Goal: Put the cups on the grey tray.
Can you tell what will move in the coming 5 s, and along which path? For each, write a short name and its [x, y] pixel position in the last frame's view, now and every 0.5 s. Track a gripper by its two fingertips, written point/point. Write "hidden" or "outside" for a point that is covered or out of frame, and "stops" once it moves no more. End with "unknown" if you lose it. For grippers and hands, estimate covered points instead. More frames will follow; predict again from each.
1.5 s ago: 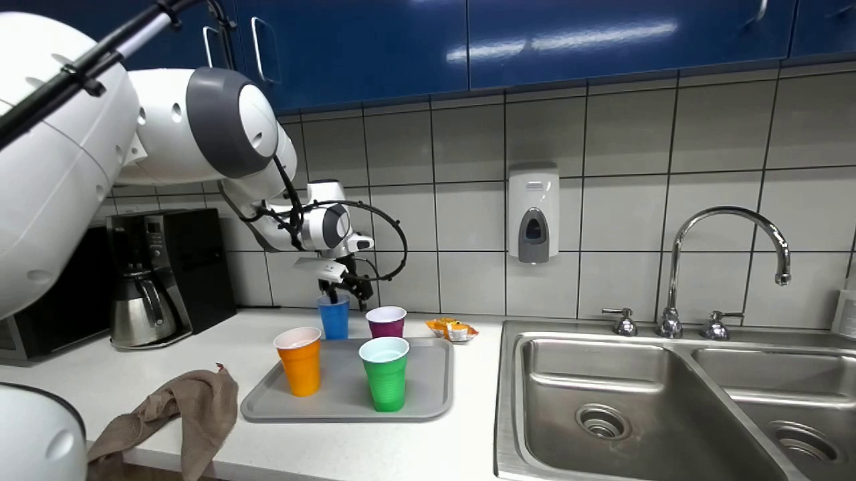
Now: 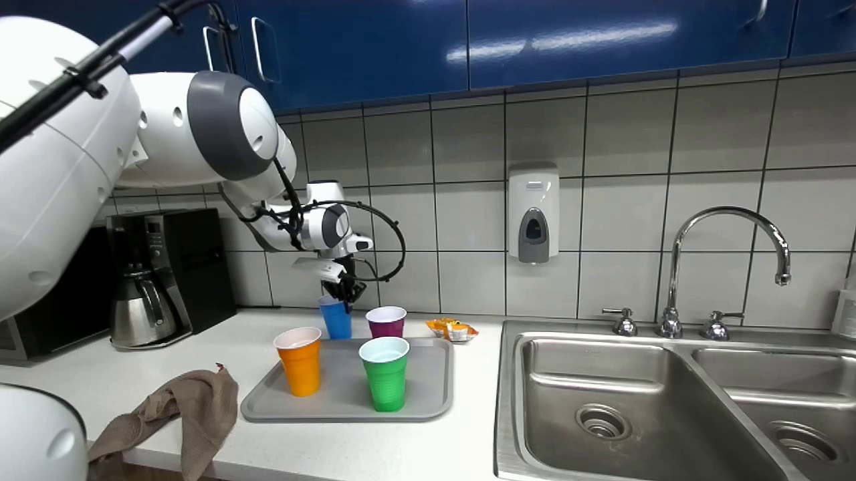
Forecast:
blue plastic cup: [336, 319] [335, 315] [335, 310] [333, 308] [326, 319] [319, 331] stops
gripper: [350, 312]/[349, 312] [349, 305]/[349, 305] [347, 294]/[346, 293] [349, 301]/[349, 300] [342, 314]/[342, 314] [335, 322]/[334, 322] [335, 329]/[330, 329] [345, 327]/[321, 323] [354, 315]/[319, 310] [352, 310]/[315, 305] [359, 306]/[317, 305]

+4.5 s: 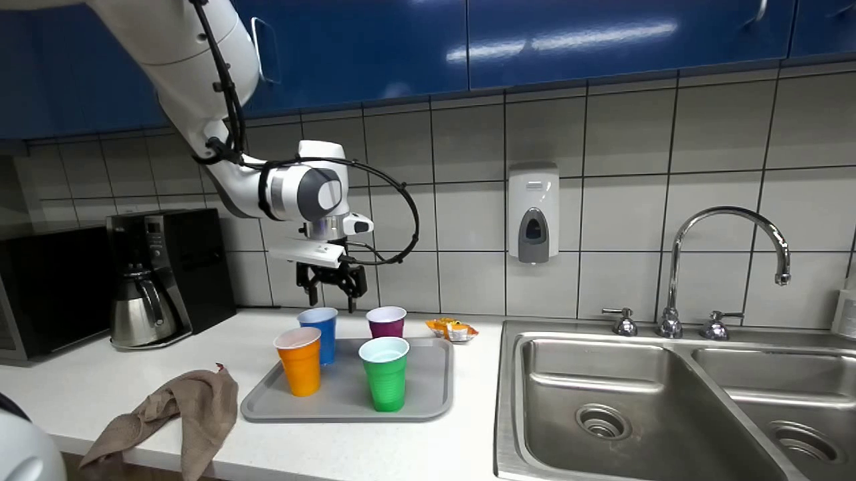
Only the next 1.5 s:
gripper: [352, 310]/[316, 305] [358, 307]/[317, 305] [374, 307]/[329, 308] [388, 307]/[339, 313]

